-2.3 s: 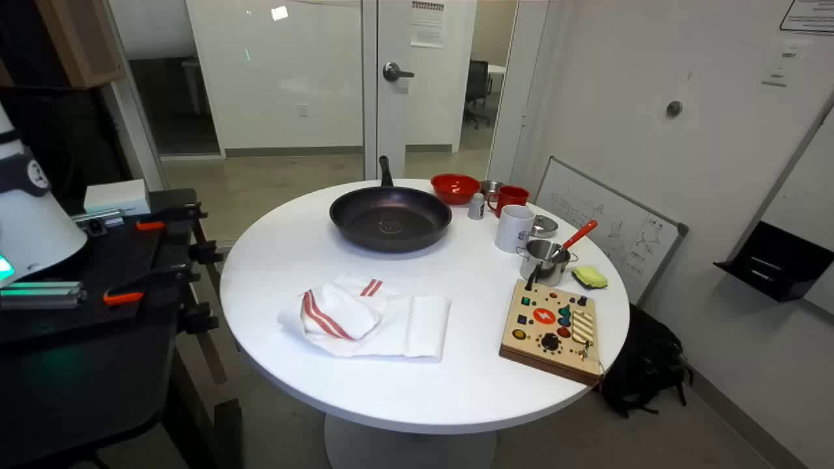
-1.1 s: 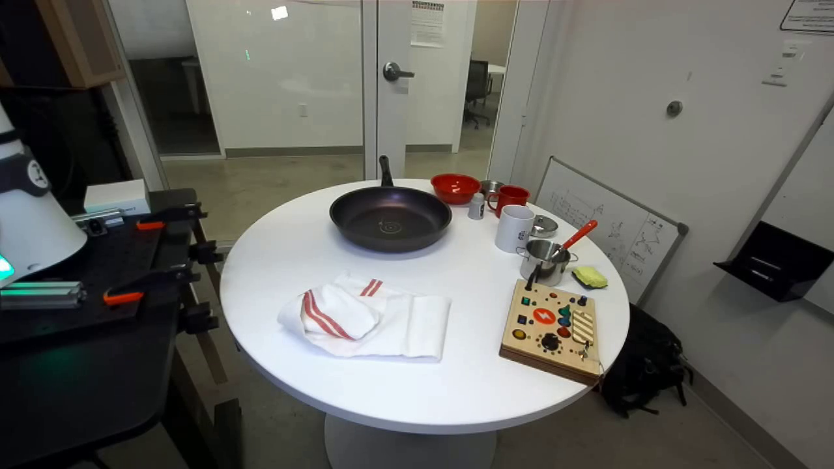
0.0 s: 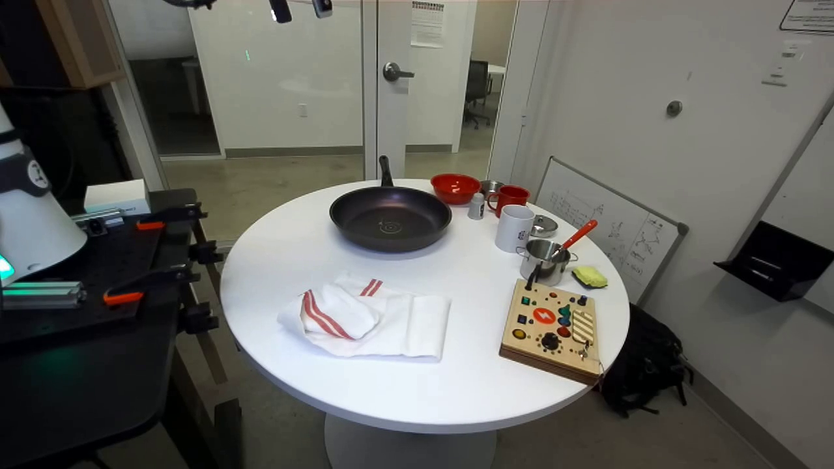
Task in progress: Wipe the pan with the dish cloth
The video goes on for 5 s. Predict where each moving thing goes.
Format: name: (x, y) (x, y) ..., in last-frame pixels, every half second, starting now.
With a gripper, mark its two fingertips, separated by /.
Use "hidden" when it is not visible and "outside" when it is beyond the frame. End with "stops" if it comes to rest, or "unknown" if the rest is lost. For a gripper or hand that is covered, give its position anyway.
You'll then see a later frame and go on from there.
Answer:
gripper: (327, 17)/(290, 24) (325, 80)/(273, 83) (343, 107)/(285, 117) (360, 148)/(305, 163) (333, 188)/(291, 184) (344, 186)/(319, 179) (337, 208)/(319, 202) (325, 229)/(313, 221) (328, 246)/(323, 226) (343, 256)/(335, 236) (335, 266)/(326, 249)

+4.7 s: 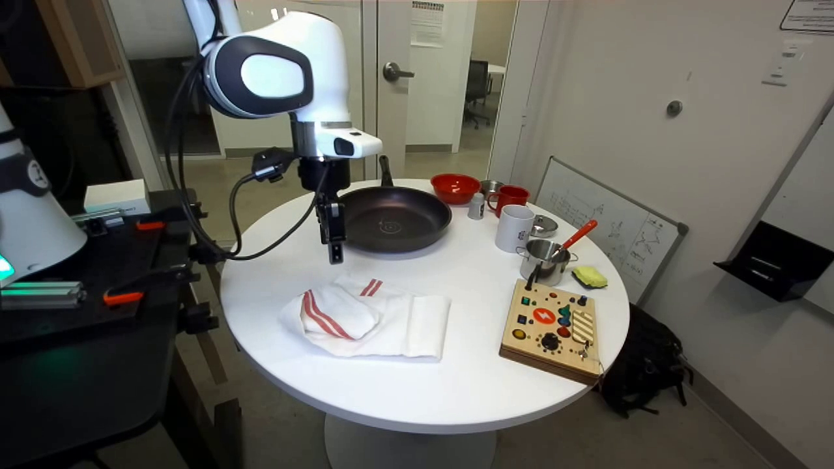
white dish cloth with red stripes: (367, 319) (367, 319) (367, 319) (367, 319) (367, 319) (368, 319) (369, 318) (371, 316) (375, 315) (383, 314) (387, 313)
gripper: (340, 262)/(331, 244) (336, 267)/(327, 249) (334, 265)/(323, 247) (330, 275)/(317, 256) (322, 298)/(312, 274) (318, 314)/(311, 287) (315, 318)/(308, 289) (317, 321)/(312, 303) (317, 311)/(317, 310) (328, 298)/(327, 297) (333, 294)/(333, 294)

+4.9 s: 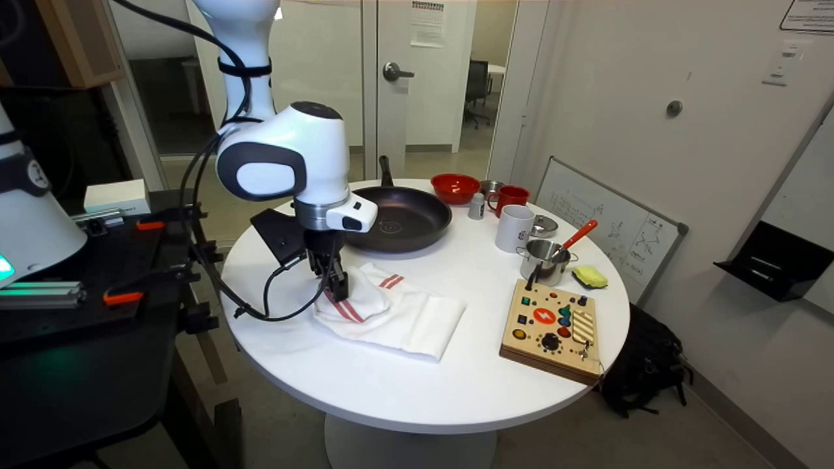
white dish cloth with red stripes: (387, 313) (385, 313) (384, 313) (391, 305) (404, 291) (418, 278) (422, 278) (421, 284) (420, 291) (437, 296) (449, 300)
gripper: (330, 295)/(330, 294) (338, 300)/(338, 300) (326, 293)/(326, 293) (327, 289)/(327, 289) (352, 276)/(352, 275) (380, 241)/(380, 241) (398, 210)/(398, 210) (387, 233)/(387, 233) (374, 274)/(373, 274) (390, 281)/(389, 280) (410, 283)/(394, 277)

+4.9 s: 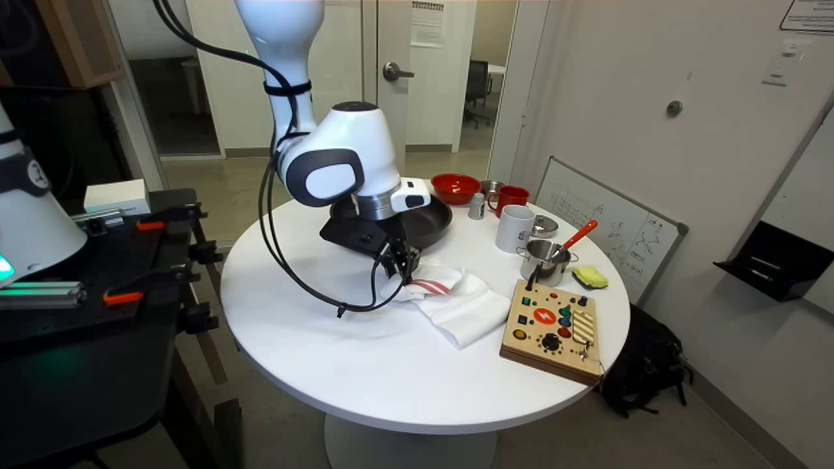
white dish cloth with red stripes: (448, 300) (454, 305) (456, 306) (457, 307) (459, 308) (462, 306) (464, 303) (466, 301) (467, 297) (467, 286) (469, 259)
gripper: (408, 283)/(394, 278) (427, 282)/(398, 270) (448, 274)/(416, 262) (452, 296)/(424, 279) (457, 310)/(433, 290) (458, 314)/(440, 297) (453, 309)/(447, 303) (454, 302)/(454, 302) (453, 295)/(453, 295) (459, 282)/(459, 282) (468, 256)/(468, 256)

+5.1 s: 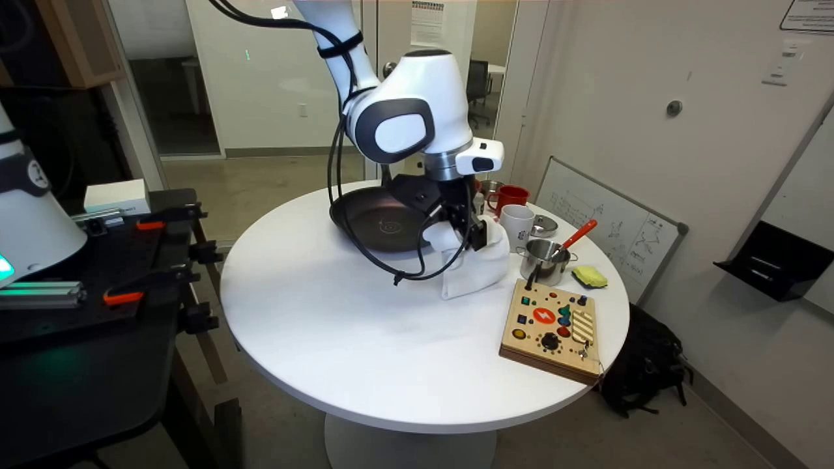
white dish cloth with red stripes: (469, 255) (462, 223) (447, 196) (421, 179) (387, 173) (349, 191) (343, 201) (348, 206) (353, 208) (357, 211) (358, 216)
gripper: (468, 252)/(468, 252) (463, 227)/(463, 227) (447, 184)/(447, 184) (418, 166)/(418, 166) (395, 170)/(395, 170) (343, 186)/(343, 186) (349, 194)/(349, 194) (347, 203)/(347, 203) (369, 206)/(369, 206) (369, 216)/(369, 216) (376, 223)/(376, 223)

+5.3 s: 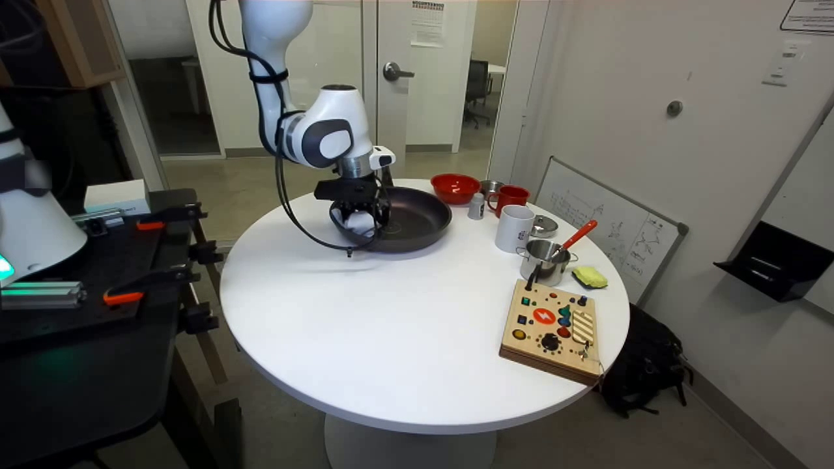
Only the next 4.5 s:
white dish cloth with red stripes: (358, 220) (362, 218) (369, 214) (385, 209) (402, 209) (420, 222) (418, 228) (399, 231) (387, 230) (378, 227)
gripper: (372, 232)/(372, 232) (373, 232)/(373, 232) (383, 225)/(383, 225) (399, 221)/(399, 221) (412, 222)/(412, 222) (442, 242)/(442, 242) (436, 247)/(436, 247) (409, 252)/(409, 252) (393, 249)/(392, 249) (389, 239)/(389, 239)

